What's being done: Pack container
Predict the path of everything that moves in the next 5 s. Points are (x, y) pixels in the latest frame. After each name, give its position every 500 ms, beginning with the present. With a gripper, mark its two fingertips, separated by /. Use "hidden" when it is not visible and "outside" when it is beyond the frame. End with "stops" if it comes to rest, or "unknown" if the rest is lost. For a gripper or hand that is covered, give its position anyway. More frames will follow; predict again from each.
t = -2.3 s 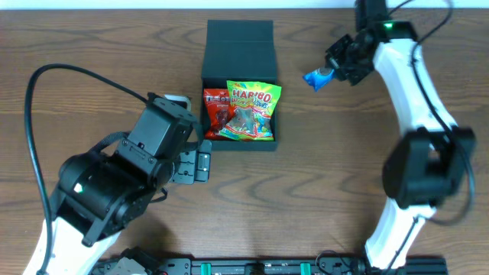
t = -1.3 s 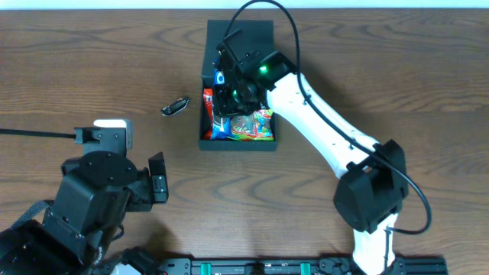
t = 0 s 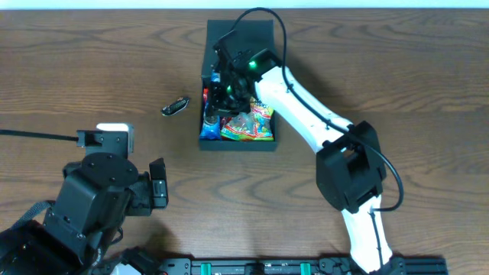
robot's left gripper: (106, 161)/(160, 162) (106, 161)/(160, 162) (108, 162)/(162, 163) (108, 162)/(162, 163) (108, 162)/(161, 163) (93, 155)/(149, 153) (110, 109)/(153, 99) (152, 103)/(183, 88) (173, 119)/(186, 85) (178, 117)/(176, 85) (182, 128)/(179, 99)
robot's right gripper: (210, 113)/(214, 114) (209, 114)/(213, 115) (207, 120)/(211, 120) (204, 120)/(219, 122) (206, 113)/(230, 115) (299, 111)/(332, 111) (330, 162)/(366, 166) (315, 166)/(358, 171) (311, 163)/(354, 168) stops

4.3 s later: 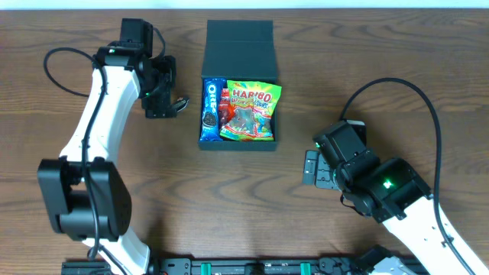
small dark candy bar: (175, 106) (175, 106) (175, 106) (173, 108) (172, 106) (170, 82) (225, 113) stops
robot's left gripper: (174, 112)/(173, 77) (182, 124)/(180, 95) (181, 128)/(179, 99) (178, 117)/(177, 111) (172, 114)/(173, 113) (169, 82)/(170, 81) (234, 110)/(235, 110) (227, 119)/(227, 119) (217, 117)/(229, 117) (181, 67)/(218, 63) (152, 44)/(175, 25)

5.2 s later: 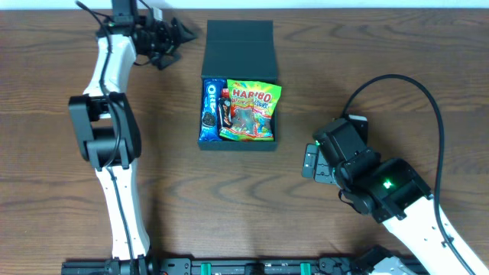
dark box with hinged lid: (239, 86) (240, 87) (242, 87) (245, 85) (248, 82) (249, 90) (249, 110) (249, 126) (249, 126) (248, 126) (244, 126)
robot's left gripper: (179, 56)/(196, 36) (205, 54)/(221, 36) (207, 61)/(223, 43) (223, 62)/(240, 51) (221, 43)/(239, 41) (221, 62)/(242, 65) (219, 61)/(243, 68) (159, 48)/(204, 58) (135, 125)/(184, 130) (151, 151)/(192, 152) (154, 153)/(195, 152)
robot's right gripper: (312, 155)/(354, 161) (310, 155)/(352, 161) (308, 155)/(350, 161) (308, 155)/(350, 161) (309, 154)/(351, 160) (311, 151)/(353, 158) (311, 149)/(354, 156) (310, 143)/(352, 150) (320, 140)/(361, 149) (304, 138)/(342, 144) (292, 139)/(329, 145)

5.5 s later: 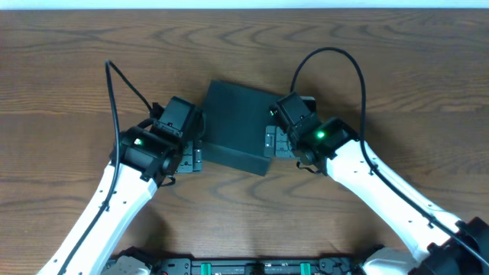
robot's left gripper: (147, 156)/(188, 155) (129, 163)/(169, 155) (160, 148)/(197, 146) (152, 172)/(189, 166) (147, 174)/(183, 168) (144, 168)/(180, 161) (154, 166)/(189, 161) (172, 166)/(205, 164) (174, 159)/(207, 158) (165, 167)/(199, 163) (166, 153)/(199, 147)
robot's right gripper: (273, 141)/(311, 143) (258, 133)/(295, 134) (261, 139)/(300, 140) (248, 139)/(285, 138) (248, 139)/(284, 137) (247, 138)/(283, 137) (247, 138)/(283, 137) (247, 137)/(283, 136) (248, 135)/(284, 135) stops

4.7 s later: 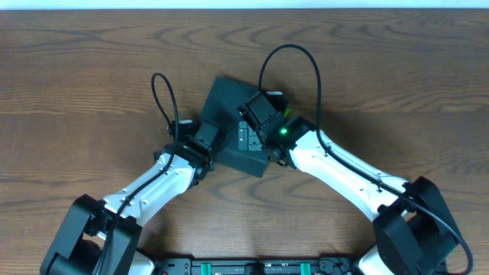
dark box with hinged lid: (241, 126) (244, 123) (247, 123) (248, 120) (248, 118) (248, 118) (248, 118) (248, 116) (245, 115) (239, 114) (235, 112)
robot's left gripper: (163, 161)/(196, 156) (167, 150)/(200, 144) (158, 148)/(190, 140) (174, 142)/(207, 139) (169, 131)/(205, 130) (139, 114)/(174, 105) (155, 113)/(187, 107) (161, 121)/(193, 115) (165, 137)/(196, 128) (169, 139)/(202, 129) (152, 124)/(184, 112)
robot's right gripper: (248, 134)/(284, 133) (249, 131)/(285, 131) (249, 130)/(285, 130) (250, 129)/(286, 129) (250, 128)/(287, 129) (289, 135)/(328, 146) (292, 135)/(326, 150) (291, 132)/(322, 147) (296, 120)/(327, 135) (279, 117)/(310, 130) (277, 118)/(308, 130)

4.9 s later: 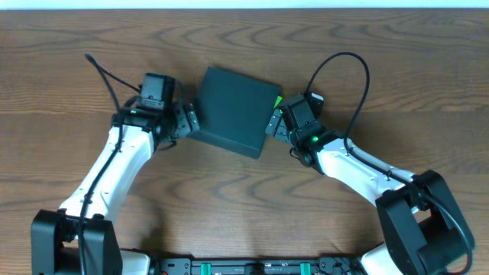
robot's left gripper: (159, 132)/(192, 120) (150, 133)/(181, 121) (151, 149)/(182, 136) (156, 149)/(187, 138) (159, 149)/(191, 139) (159, 148)/(190, 139) (152, 137)/(183, 126) (149, 107)/(180, 97) (160, 102)/(189, 94) (145, 98)/(177, 91) (134, 109)/(174, 105)
robot's right gripper: (275, 118)/(306, 131) (283, 110)/(313, 123) (278, 105)/(307, 118) (281, 103)/(309, 117) (282, 101)/(310, 116) (280, 106)/(308, 123) (284, 126)/(314, 141) (285, 125)/(316, 140) (276, 129)/(308, 140) (283, 121)/(316, 132) (318, 131)/(359, 140)

